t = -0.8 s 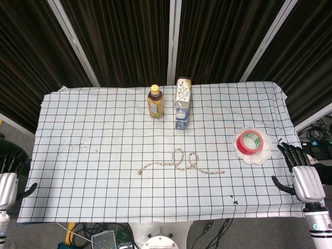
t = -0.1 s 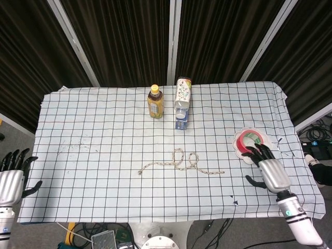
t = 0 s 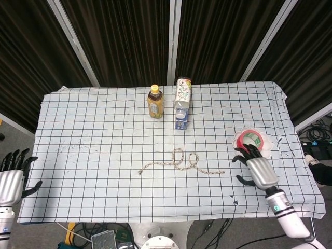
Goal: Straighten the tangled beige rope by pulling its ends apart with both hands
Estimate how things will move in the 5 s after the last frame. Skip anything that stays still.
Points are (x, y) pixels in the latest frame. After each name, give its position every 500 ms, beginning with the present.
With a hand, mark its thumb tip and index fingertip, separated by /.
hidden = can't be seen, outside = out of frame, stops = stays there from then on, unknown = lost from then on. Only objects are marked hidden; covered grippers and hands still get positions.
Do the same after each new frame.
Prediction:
left robot hand: (41, 182)/(37, 158) (41, 184)/(37, 160) (41, 185)/(37, 161) (41, 185)/(37, 161) (74, 172)/(75, 150) (125, 165)/(130, 148) (144, 170)/(148, 156) (148, 168)/(149, 159) (149, 167)/(149, 160) stops
right robot hand: (237, 176)/(232, 161) (215, 175)/(212, 167) (216, 175)/(213, 171) (215, 174)/(214, 171) (213, 166)/(211, 164) (210, 161)/(208, 159) stops

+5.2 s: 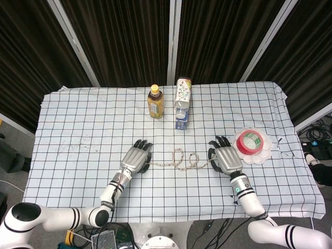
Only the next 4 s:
beige braided rope: (182, 162) (181, 162) (180, 162) (177, 164) (175, 161) (173, 166) (170, 169) stops
left robot hand: (149, 164)/(148, 162) (147, 163)/(147, 161) (135, 161)/(134, 158) (109, 157)/(108, 154) (99, 159)/(99, 156) (98, 163)/(97, 160) (98, 166)/(99, 158) (89, 166)/(90, 146) (75, 163)/(74, 137)
right robot hand: (211, 161)/(210, 159) (213, 159)/(212, 157) (225, 157)/(223, 155) (246, 155)/(244, 153) (256, 161)/(254, 158) (252, 166)/(250, 164) (246, 172)/(244, 162) (250, 174)/(248, 151) (260, 170)/(261, 143)

